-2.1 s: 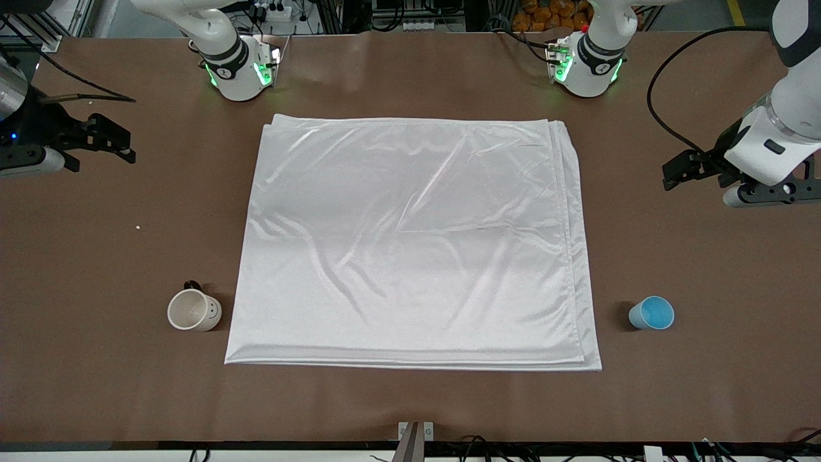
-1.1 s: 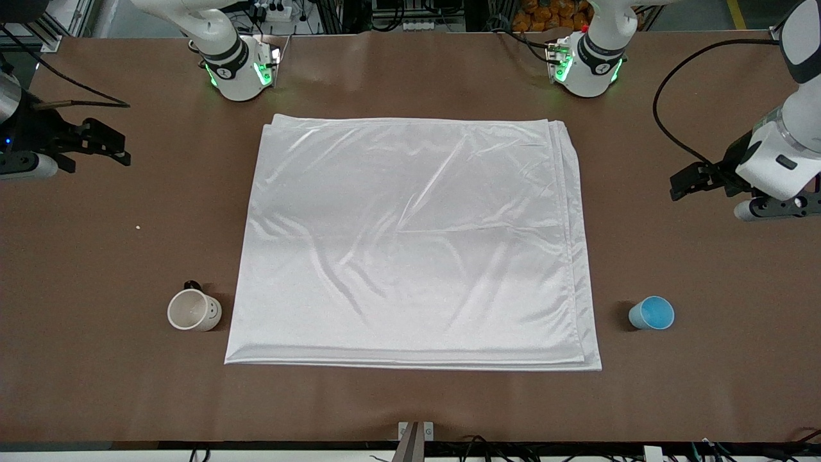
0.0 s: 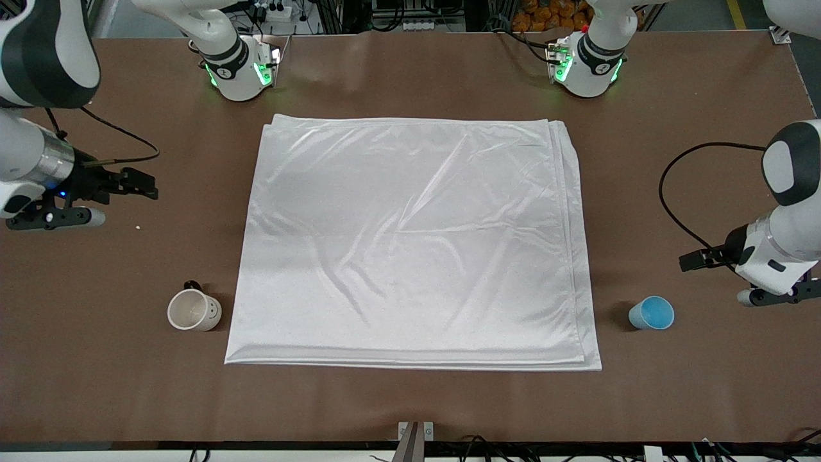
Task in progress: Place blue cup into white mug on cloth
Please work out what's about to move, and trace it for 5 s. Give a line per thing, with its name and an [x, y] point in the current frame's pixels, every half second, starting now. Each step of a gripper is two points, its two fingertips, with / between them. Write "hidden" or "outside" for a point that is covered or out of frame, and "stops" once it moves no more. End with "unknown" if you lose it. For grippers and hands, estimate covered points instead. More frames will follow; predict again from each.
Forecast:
white mug: [194, 308] [194, 308] [194, 308] [194, 308] [194, 308] [194, 308] [194, 309] [196, 312] [215, 314] [259, 306] [316, 286]
blue cup: [652, 313] [652, 313] [652, 313] [652, 313] [652, 313] [654, 314] [660, 316] [667, 310] [682, 299] [674, 287] [648, 280]
robot's left gripper: [684, 268]/[727, 260] [672, 287]/[712, 280] [669, 306]/[707, 299] [667, 315]/[704, 309] [662, 316]/[698, 310] [663, 315]/[673, 312] [670, 317]/[672, 316] [677, 310]/[678, 310] [696, 295]/[699, 295] [685, 284]/[687, 284] [678, 272]/[681, 272]
robot's right gripper: [110, 199]/[155, 194] [147, 231]/[186, 228] [162, 261]/[199, 256] [161, 275]/[198, 269] [166, 283]/[201, 278] [170, 288]/[201, 283] [179, 293]/[202, 290] [191, 294]/[198, 293] [204, 293]/[211, 291] [263, 283]/[271, 282] [341, 257]/[348, 257]

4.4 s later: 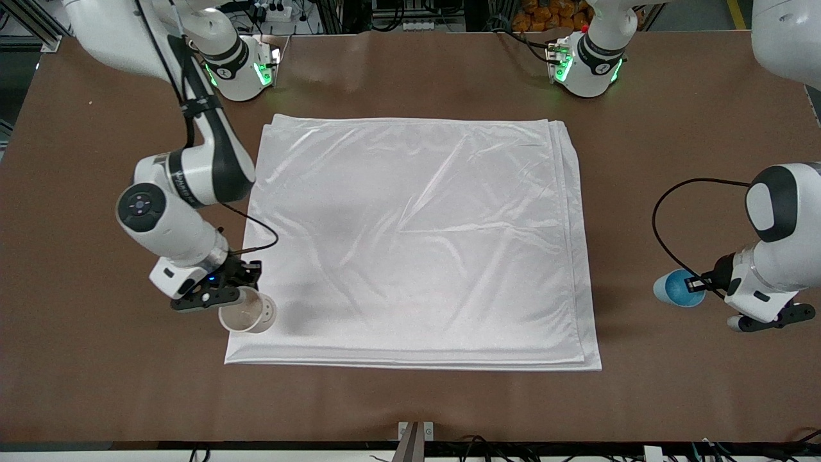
white mug: [248, 311] [305, 290] [362, 269] [408, 253] [411, 253] stops
blue cup: [679, 289] [653, 281] [627, 274] [598, 267] [552, 264] [506, 260] [466, 257] [445, 256] [425, 254] [417, 254] [417, 255]
robot's left gripper: [691, 287]/[693, 286] [681, 276]/[683, 276] [648, 270]/[650, 270] [608, 265]/[610, 264] [542, 251]/[544, 250] [508, 251]/[510, 250] [476, 253]/[477, 252] [455, 249]/[457, 248] [434, 248]/[435, 247] stops
robot's right gripper: [242, 287]/[250, 286] [328, 261]/[336, 261] [387, 241]/[395, 242] [407, 234]/[414, 235] [412, 232]/[424, 233] [402, 228]/[437, 233] [391, 207]/[431, 211] [313, 177]/[361, 176] [206, 153]/[259, 147] [88, 175]/[142, 172] [83, 187]/[136, 184]

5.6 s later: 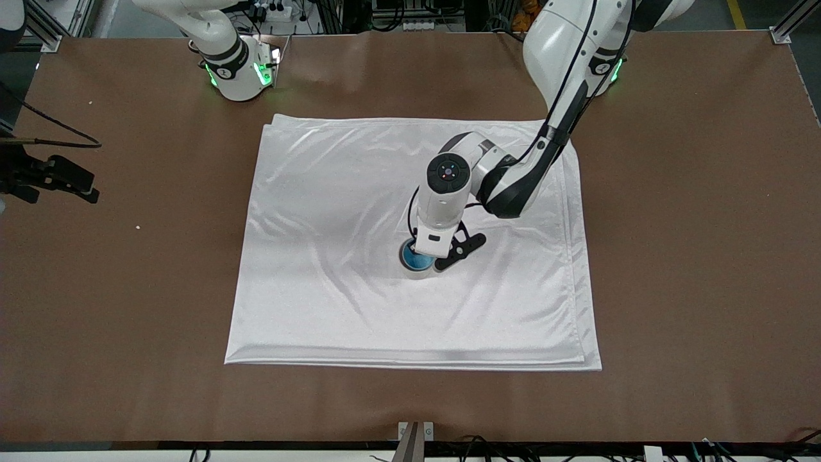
robot's left gripper: [428, 249]/[431, 247] [420, 257]/[443, 242] [416, 259]/[446, 241] [448, 286]/[478, 265] [530, 303]/[564, 286] [618, 311]/[656, 299] [620, 310]/[658, 298] [656, 298]/[696, 288] [698, 228]/[745, 224] [693, 166]/[745, 164] [690, 148]/[742, 147]
robot's right gripper: [40, 198]/[95, 198] [34, 212]/[90, 213] [24, 214]/[78, 217] [35, 208]/[90, 209] [41, 198]/[96, 195] [40, 193]/[96, 190] [38, 192]/[94, 190] [41, 192]/[97, 190] [45, 188]/[99, 185] stops

